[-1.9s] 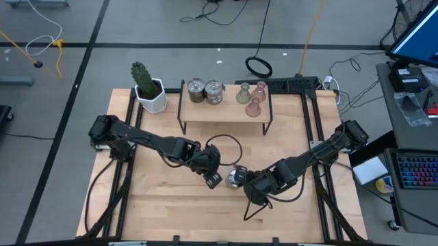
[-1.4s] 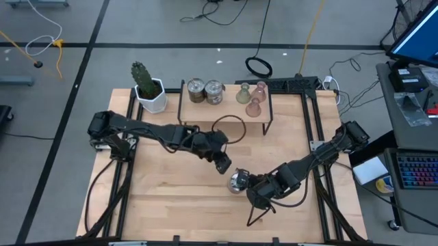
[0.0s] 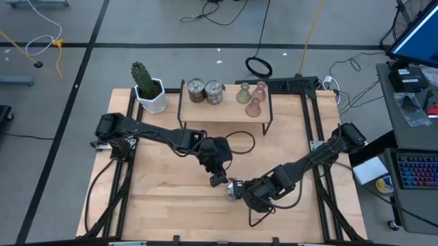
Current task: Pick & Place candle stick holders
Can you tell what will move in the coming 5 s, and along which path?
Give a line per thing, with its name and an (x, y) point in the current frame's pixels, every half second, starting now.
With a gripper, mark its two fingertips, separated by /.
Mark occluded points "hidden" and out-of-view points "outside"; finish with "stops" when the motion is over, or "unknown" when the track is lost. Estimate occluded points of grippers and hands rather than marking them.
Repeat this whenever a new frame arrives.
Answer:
robot's left gripper: (226, 175)/(228, 182) (224, 176)/(225, 183) (230, 168)/(232, 175) (231, 168)/(233, 175) (238, 173)/(240, 178) (249, 170)/(250, 172) (252, 161)/(255, 163) (238, 166)/(242, 169) (235, 169)/(239, 176) (229, 178)/(233, 186) (229, 177)/(235, 183)
robot's right gripper: (245, 191)/(245, 191) (243, 190)/(243, 190) (246, 183)/(246, 183) (265, 169)/(265, 169) (264, 166)/(264, 166) (255, 153)/(255, 153) (251, 148)/(251, 148) (268, 143)/(268, 143) (286, 146)/(286, 146) (282, 142)/(282, 142) (281, 143)/(281, 143)

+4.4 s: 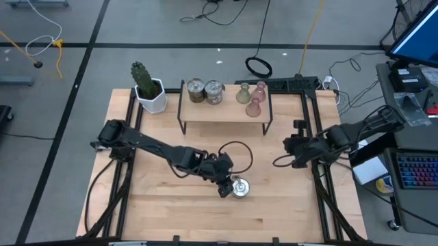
glass candle jar with silver lid: (240, 188) (240, 188) (240, 188) (240, 188) (243, 191) (244, 192) (239, 186) (230, 177) (220, 167) (212, 132) (207, 111)
robot's left gripper: (229, 175)/(233, 183) (229, 177)/(235, 183) (228, 178)/(235, 183) (230, 180)/(235, 183) (233, 180)/(233, 181) (235, 181)/(235, 181) (233, 176)/(233, 176) (226, 173)/(226, 173) (213, 158)/(213, 158) (202, 124)/(202, 124) (196, 103)/(196, 103)

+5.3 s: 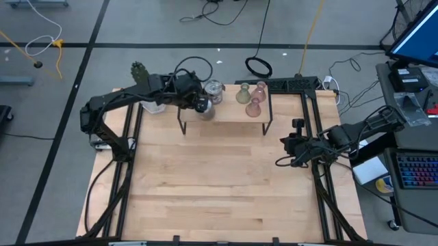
robot's left gripper: (195, 102)/(195, 102) (194, 101)/(194, 101) (196, 102)/(196, 102) (197, 100)/(197, 100) (197, 99)/(198, 99) (196, 99)/(199, 99) (211, 114)/(214, 115) (210, 122)/(213, 124) (206, 116)/(209, 118) (205, 113)/(209, 115) (203, 117)/(206, 119)

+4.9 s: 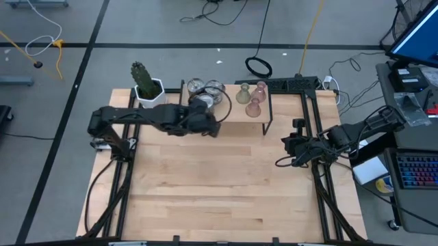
robot's left gripper: (204, 115)/(208, 117) (188, 119)/(191, 121) (175, 121)/(178, 123) (165, 121)/(168, 123) (176, 139)/(178, 141) (178, 140)/(179, 142) (179, 134)/(179, 136) stops
robot's right gripper: (281, 139)/(281, 139) (281, 140)/(281, 140) (281, 139)/(281, 139) (281, 137)/(281, 137) (275, 134)/(275, 134) (277, 139)/(277, 139) (285, 134)/(285, 134) (284, 137)/(284, 137) (291, 135)/(291, 135) (287, 144)/(287, 144) (278, 152)/(278, 152)

